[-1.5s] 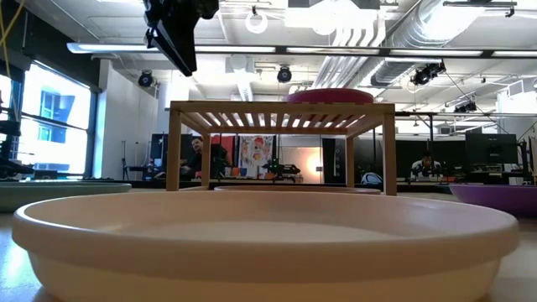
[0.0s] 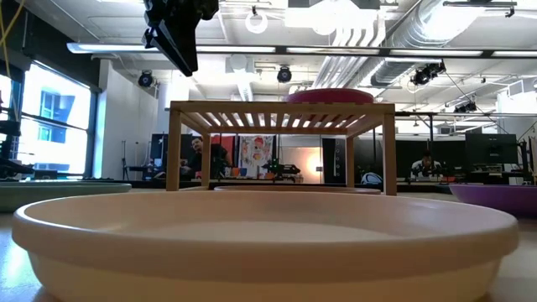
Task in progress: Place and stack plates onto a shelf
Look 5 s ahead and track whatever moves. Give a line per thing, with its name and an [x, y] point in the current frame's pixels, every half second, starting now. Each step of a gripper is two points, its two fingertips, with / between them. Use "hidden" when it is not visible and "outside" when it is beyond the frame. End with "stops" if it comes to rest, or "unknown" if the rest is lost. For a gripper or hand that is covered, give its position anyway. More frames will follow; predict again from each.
light green plate: hidden hidden hidden hidden [448, 26] [369, 29] [332, 40] [323, 58] [315, 75] [319, 76] [321, 76]
robot's right gripper: outside outside outside outside outside outside [327, 38]/[327, 38] [330, 52]/[330, 52] [329, 64]/[329, 64] stops

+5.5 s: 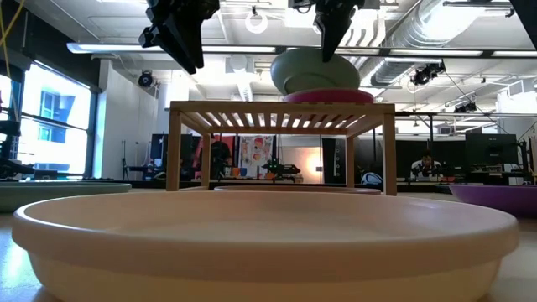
light green plate: [315, 73] [320, 67] [362, 64] [349, 74] [330, 83] [327, 88] [327, 92] stops
robot's right gripper: [325, 62]/[325, 62] [329, 55]/[329, 55] [367, 48]/[367, 48] [364, 66]/[364, 66] [350, 80]/[350, 80] [348, 87]/[348, 87] [352, 86]/[348, 85] [362, 38]/[362, 43] [420, 68]/[425, 73] [479, 128]/[490, 130] [500, 194]/[511, 194]

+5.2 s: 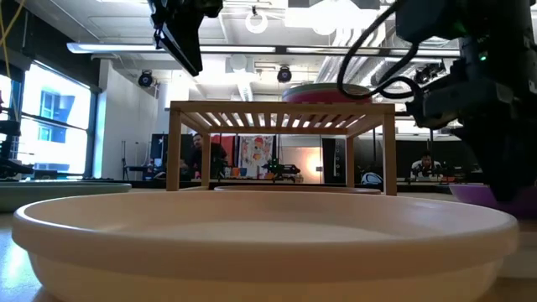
purple plate: [514, 200] [508, 200] [513, 171] [514, 115] [476, 86] [451, 71] [397, 65] [355, 64] [334, 72] [331, 78] [327, 84]
robot's right gripper: [504, 206]/[516, 205] [507, 208]/[509, 208] [502, 163]/[502, 163] [486, 102]/[486, 102] [430, 60]/[430, 60] [418, 50]/[418, 50] [379, 52]/[379, 52] [354, 50]/[354, 50] [345, 63]/[345, 63] [348, 83]/[348, 83] [347, 84]/[347, 84]

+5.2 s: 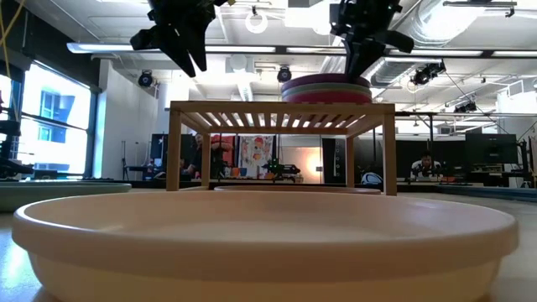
grey-green shallow plate: [52, 196] [52, 196] [52, 196] [52, 196] [52, 196] [52, 196] [52, 196] [52, 196] [55, 196] [60, 193] [49, 124]
robot's left gripper: [195, 77]/[203, 72] [195, 77]/[203, 72] [195, 77]/[203, 72] [191, 73]/[200, 67] [176, 101]/[189, 97] [118, 146]/[131, 149] [89, 170]/[100, 174] [111, 179]/[124, 182] [100, 200]/[110, 205] [101, 195]/[101, 195] [90, 119]/[90, 119]
robot's right gripper: [347, 83]/[347, 83] [347, 83]/[347, 83] [354, 85]/[350, 83] [349, 55]/[344, 53] [342, 12]/[341, 12] [343, 11]/[342, 12] [343, 11]/[343, 12] [343, 11]/[343, 12] [346, 13]/[345, 14] stops

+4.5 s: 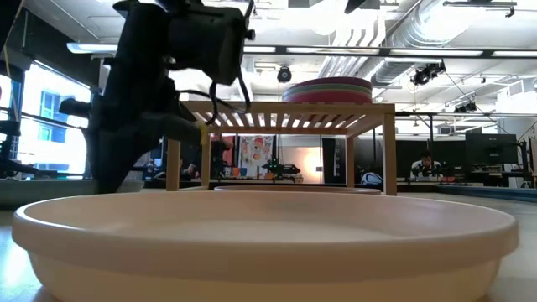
grey-green shallow plate: [60, 193] [49, 124] [102, 89] [152, 83] [203, 76] [231, 82] [228, 92] [228, 98] [227, 102] stops
robot's left gripper: [101, 195]/[101, 195] [90, 119]/[90, 119] [142, 71]/[142, 71] [185, 53]/[185, 53] [205, 64]/[205, 64] [212, 86]/[212, 86] [202, 91]/[202, 91] [203, 100]/[203, 100] [205, 102]/[203, 102] [204, 92]/[201, 93] [177, 78]/[174, 77]
robot's right gripper: [347, 13]/[346, 14] [348, 13]/[346, 15] [348, 14]/[347, 15] [347, 13]/[348, 15] [346, 12]/[349, 16] [346, 12]/[350, 17] [338, 26]/[343, 30] [337, 32]/[342, 36] [337, 29]/[342, 33] [337, 29]/[342, 33] [340, 8]/[346, 15]

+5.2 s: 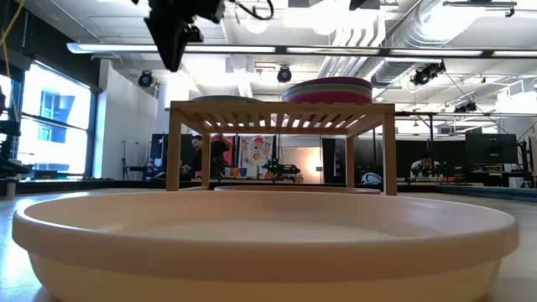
terracotta shallow plate: [297, 196] [297, 196] [297, 196] [297, 196] [297, 196] [297, 196] [300, 198] [294, 184] [275, 96] [272, 56] [273, 50]
cream shallow plate: [265, 248] [265, 248] [265, 248] [265, 248] [265, 248] [265, 248] [262, 262] stops
robot's left gripper: [173, 73]/[170, 71] [151, 57]/[148, 55] [109, 76]/[106, 74] [96, 89]/[93, 87] [97, 88]/[94, 85] [98, 88]/[95, 85] [104, 88]/[101, 86] [104, 88]/[101, 86] [104, 88]/[101, 86] [100, 88]/[97, 86] [108, 89]/[106, 86]
robot's right gripper: outside/[350, 8] [342, 18]/[355, 27] [347, 56]/[361, 61] [369, 127]/[380, 128] [367, 182]/[379, 182] [361, 206]/[373, 207] [367, 207]/[368, 207] [351, 177]/[351, 177] [330, 106]/[330, 106] [320, 59]/[320, 59] [313, 48]/[313, 48]

